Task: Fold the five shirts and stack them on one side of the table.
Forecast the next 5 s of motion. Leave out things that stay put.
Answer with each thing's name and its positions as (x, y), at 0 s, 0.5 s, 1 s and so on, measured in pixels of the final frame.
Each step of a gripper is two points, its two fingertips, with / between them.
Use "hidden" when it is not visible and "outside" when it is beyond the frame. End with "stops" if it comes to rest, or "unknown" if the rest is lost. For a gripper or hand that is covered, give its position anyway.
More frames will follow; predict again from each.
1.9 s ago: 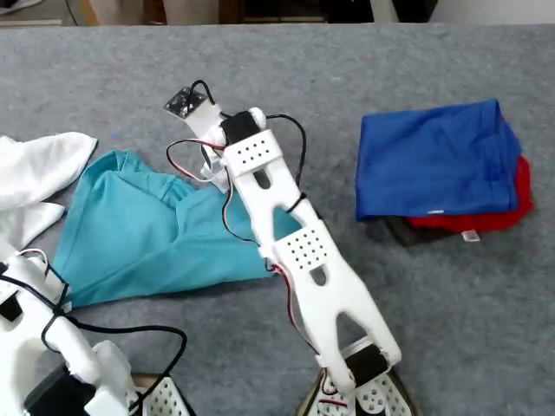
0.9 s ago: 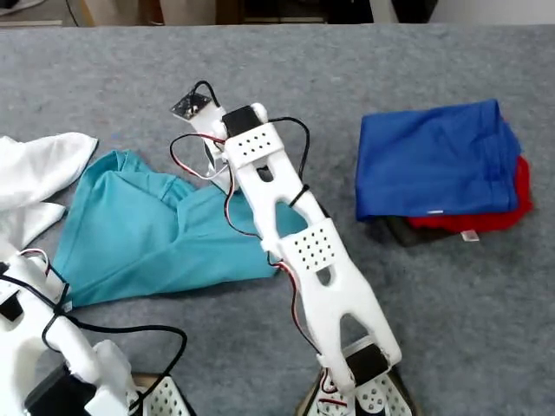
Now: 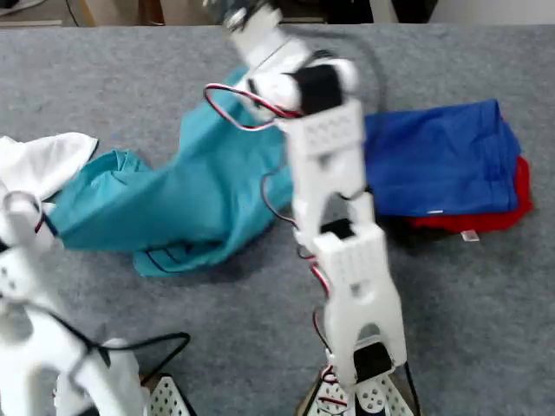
teal t-shirt: (193, 188) (282, 180) (260, 190) (238, 200) (225, 209) (224, 217) (227, 228) (227, 237) (224, 242) (222, 245) (220, 248)
left gripper: (57, 236)/(53, 234) outside outside outside (65, 140)/(54, 142) (85, 156)/(78, 156) (109, 192)/(103, 193) (114, 229)/(108, 231) (108, 257)/(101, 258) (106, 281)/(100, 283) (105, 295)/(99, 297)
right gripper: (245, 76)/(251, 73) (477, 61)/(491, 62) (396, 43)/(407, 43) (314, 26)/(323, 23) (271, 30)/(278, 26) (286, 65)/(293, 61) (303, 114)/(309, 111) (323, 186)/(330, 182) (333, 253)/(338, 249) (335, 292)/(339, 287) (337, 309)/(340, 304)

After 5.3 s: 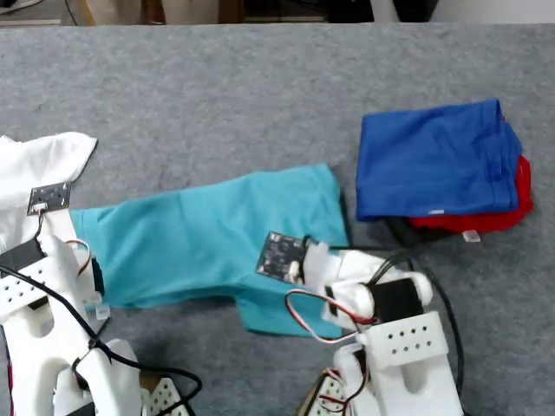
left gripper: (102, 296)/(96, 298) (112, 309)/(100, 306) (110, 271)/(97, 271) (108, 233)/(95, 236) (108, 218)/(94, 222) (111, 212)/(93, 221) (107, 209)/(90, 218) (98, 210)/(87, 214) (88, 198)/(75, 208) (87, 217)/(79, 219) (107, 257)/(96, 259)
right gripper: (336, 313)/(340, 308) (335, 322)/(341, 311) (311, 311)/(319, 300) (288, 301)/(297, 289) (282, 325)/(289, 311) (300, 284)/(309, 271) (310, 219)/(321, 210) (311, 178)/(321, 172) (312, 164)/(321, 160) (320, 174)/(329, 170) (329, 171)/(338, 166)

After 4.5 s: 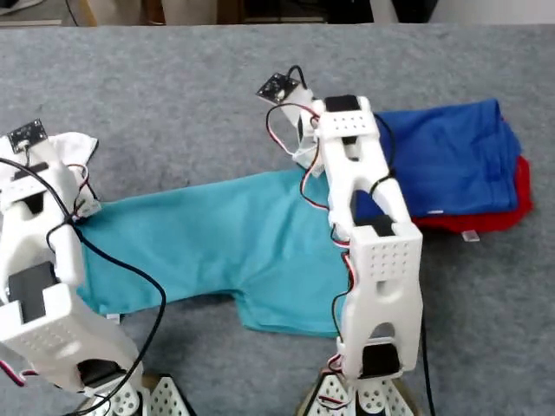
teal t-shirt: (219, 248) (219, 248) (219, 249) (219, 249) (219, 249) (219, 249) (219, 249) (219, 250) (212, 244) (207, 240) (206, 239)
left gripper: (87, 217)/(79, 219) (107, 257)/(96, 259) (101, 280)/(92, 281) (89, 285)/(82, 285) (71, 288)/(64, 288) (71, 288)/(64, 288) (72, 288)/(65, 288) (72, 289)/(65, 289) (72, 289)/(65, 289) (72, 289)/(65, 289) (75, 282)/(63, 283)
right gripper: (320, 174)/(329, 170) (329, 171)/(338, 166) (338, 194)/(346, 190) (345, 199)/(355, 194) (330, 269)/(338, 257) (309, 331)/(311, 317) (304, 340)/(306, 330) (301, 338)/(303, 332) (287, 301)/(289, 296) (273, 258)/(276, 253) (282, 241)/(287, 235)

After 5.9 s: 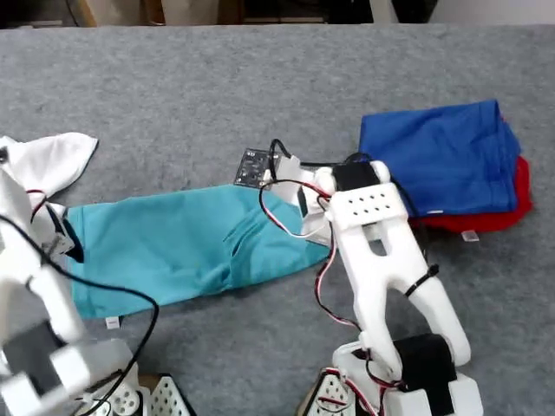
teal t-shirt: (206, 238) (206, 238) (206, 238) (229, 234) (251, 230) (265, 227) (267, 227) stops
left gripper: (82, 262)/(58, 265) (91, 261)/(68, 270) (90, 262)/(74, 263) (157, 241)/(145, 242) (224, 221)/(216, 220) (258, 198)/(248, 196) (240, 172)/(222, 170) (223, 146)/(196, 143) (169, 180)/(146, 177) (147, 196)/(133, 194) (148, 195)/(137, 195)
right gripper: (326, 240)/(333, 232) (326, 240)/(333, 232) (326, 240)/(333, 232) (372, 166)/(385, 159) (417, 93)/(437, 86) (434, 54)/(458, 47) (407, 68)/(431, 59) (379, 83)/(405, 71) (285, 157)/(307, 146) (260, 209)/(279, 197) (260, 221)/(271, 213)

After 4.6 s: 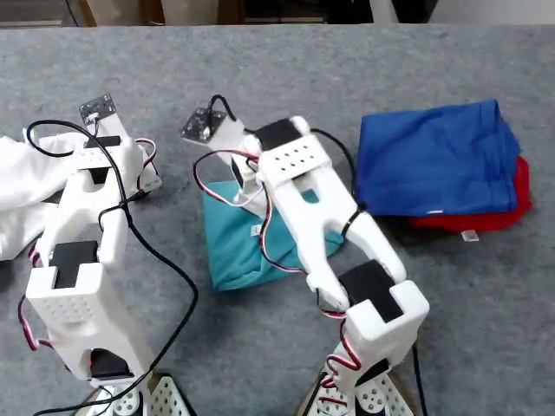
teal t-shirt: (270, 226) (270, 226) (271, 226) (274, 229) (274, 229) (274, 229) (275, 229) (278, 230) (281, 230) (280, 229) (276, 227)
left gripper: (145, 196)/(133, 195) (149, 195)/(138, 195) (149, 195)/(138, 195) (149, 195)/(138, 195) (149, 195)/(138, 195) (149, 195)/(138, 195) (149, 195)/(138, 195) (150, 195)/(138, 195) (166, 191)/(153, 191) (206, 189)/(195, 189) (209, 193)/(200, 193)
right gripper: (261, 216)/(279, 204) (260, 223)/(269, 216) (280, 237)/(286, 233) (343, 263)/(349, 258) (284, 213)/(292, 207) (296, 224)/(303, 219) (342, 261)/(350, 256) (349, 272)/(357, 267) (348, 270)/(356, 265) (339, 221)/(349, 216) (333, 192)/(343, 187)

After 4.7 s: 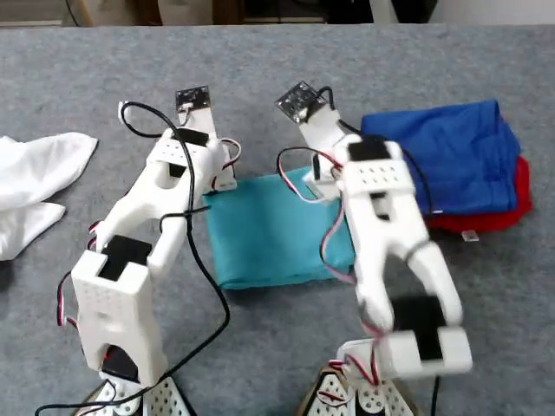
left gripper: (212, 193)/(203, 193) (207, 192)/(199, 192) (203, 192)/(194, 192) (199, 192)/(190, 192) (199, 192)/(190, 192) (199, 193)/(190, 193) (199, 202)/(190, 202) (200, 233)/(190, 233) (195, 238)/(185, 237) stops
right gripper: (332, 197)/(343, 191) (333, 189)/(343, 184) (337, 228)/(346, 222) (341, 266)/(350, 261) (346, 252)/(358, 246) (353, 279)/(366, 274) (341, 274)/(359, 271) (357, 273)/(378, 272) (359, 272)/(380, 272) (354, 267)/(376, 267) (336, 270)/(358, 269)

